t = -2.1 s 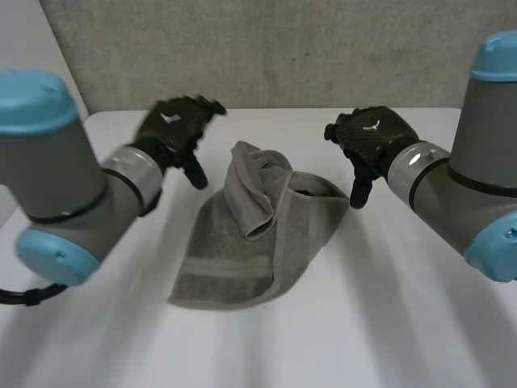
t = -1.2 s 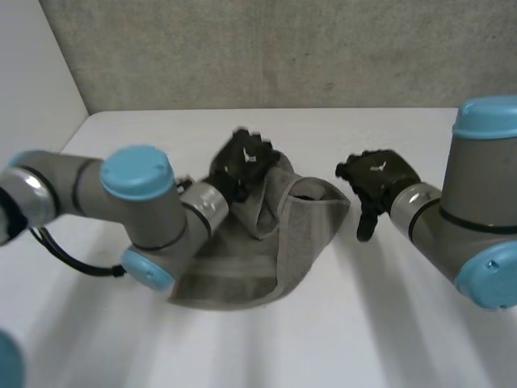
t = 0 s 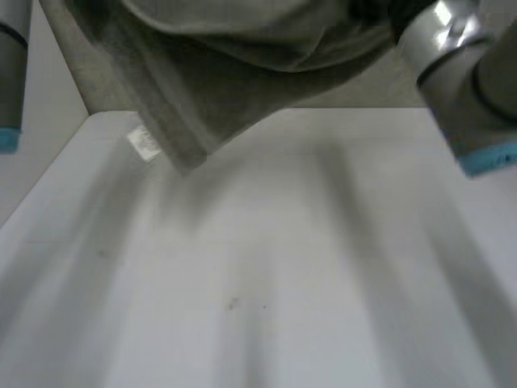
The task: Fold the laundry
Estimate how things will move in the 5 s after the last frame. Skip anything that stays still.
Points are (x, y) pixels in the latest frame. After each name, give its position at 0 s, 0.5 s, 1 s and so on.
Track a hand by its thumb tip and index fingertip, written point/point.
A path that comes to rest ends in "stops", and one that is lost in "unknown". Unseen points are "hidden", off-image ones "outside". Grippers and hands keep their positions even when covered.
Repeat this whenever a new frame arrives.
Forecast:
gray towel: (226, 53) (263, 217) (254, 206) (251, 199) (265, 192) (276, 153) (257, 98) (270, 198) (267, 197) stops
left robot hand: outside (155, 201)/(163, 186) (117, 129)/(124, 114) (98, 119)/(106, 106) (106, 145)/(114, 133) (131, 196)/(140, 183) outside (123, 194)/(129, 181) (106, 184)/(113, 172) (93, 176)/(100, 164) (92, 176)/(99, 165)
right robot hand: (362, 18)/(354, 6) (355, 273)/(326, 230) (344, 255)/(334, 220) (354, 241)/(344, 214) (404, 167)/(383, 144) (405, 154)/(378, 129) (378, 112)/(363, 86) (361, 257)/(337, 223) (379, 252)/(359, 220) (392, 248)/(377, 216) (392, 243)/(381, 213)

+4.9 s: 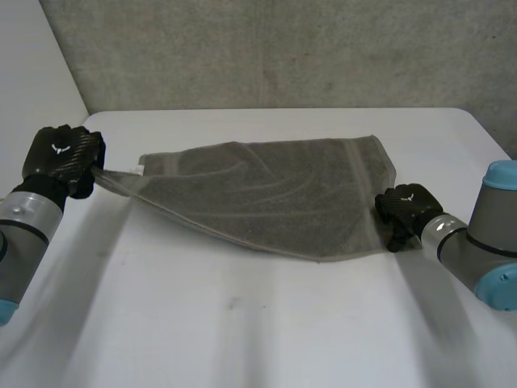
gray towel: (265, 196) (262, 191) (271, 195) (285, 211) (288, 217) (288, 219) (288, 211) (288, 208) (287, 207) (286, 210) (285, 219)
left robot hand: (92, 176)/(99, 165) (92, 176)/(99, 165) (95, 179)/(102, 168) (95, 195)/(103, 184) (113, 187)/(122, 174) (133, 176)/(143, 156) (144, 176)/(159, 130) (142, 185)/(161, 119) (132, 199)/(153, 123) (131, 206)/(152, 129) (131, 210)/(151, 132)
right robot hand: (392, 247)/(380, 215) (393, 227)/(383, 206) (409, 236)/(396, 214) (437, 267)/(422, 245) (440, 247)/(424, 226) (436, 213)/(419, 187) (430, 175)/(419, 128) (433, 194)/(421, 137) (443, 236)/(428, 193) (393, 238)/(381, 218) (259, 249)/(242, 231)

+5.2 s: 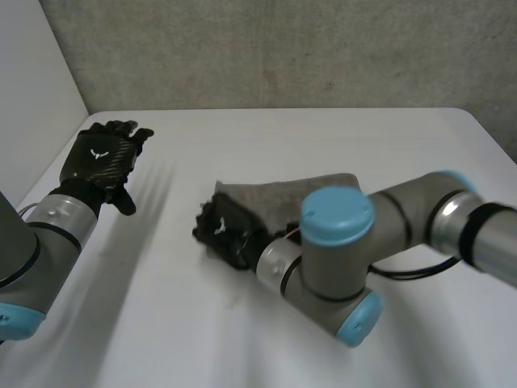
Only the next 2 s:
gray towel: (284, 221) (284, 222) (276, 223) (262, 225) (258, 225)
left robot hand: (131, 211)/(151, 133) (190, 215)/(218, 138) (190, 232)/(218, 154) (160, 241)/(181, 162) (202, 204)/(224, 121)
right robot hand: (217, 252)/(197, 234) (319, 259)/(298, 219) (338, 230)/(316, 182) (270, 242)/(243, 198) (298, 215)/(281, 153)

